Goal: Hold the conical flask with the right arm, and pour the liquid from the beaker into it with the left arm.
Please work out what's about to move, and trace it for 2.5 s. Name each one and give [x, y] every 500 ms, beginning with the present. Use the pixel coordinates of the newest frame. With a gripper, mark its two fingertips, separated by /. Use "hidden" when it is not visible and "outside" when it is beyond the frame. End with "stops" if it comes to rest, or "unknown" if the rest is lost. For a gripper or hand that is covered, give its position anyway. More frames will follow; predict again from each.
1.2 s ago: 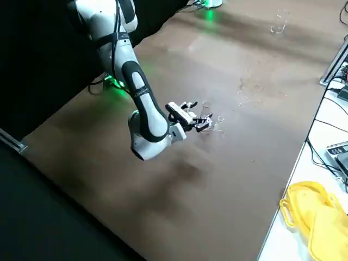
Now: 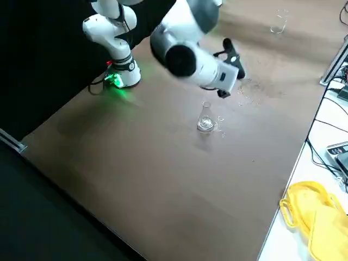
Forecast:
black two-finger gripper: [225, 96]/[222, 85] [228, 77]/[227, 66] [231, 57]/[233, 46] [228, 49]/[231, 38] [224, 42]/[228, 31] [219, 35]/[224, 24]

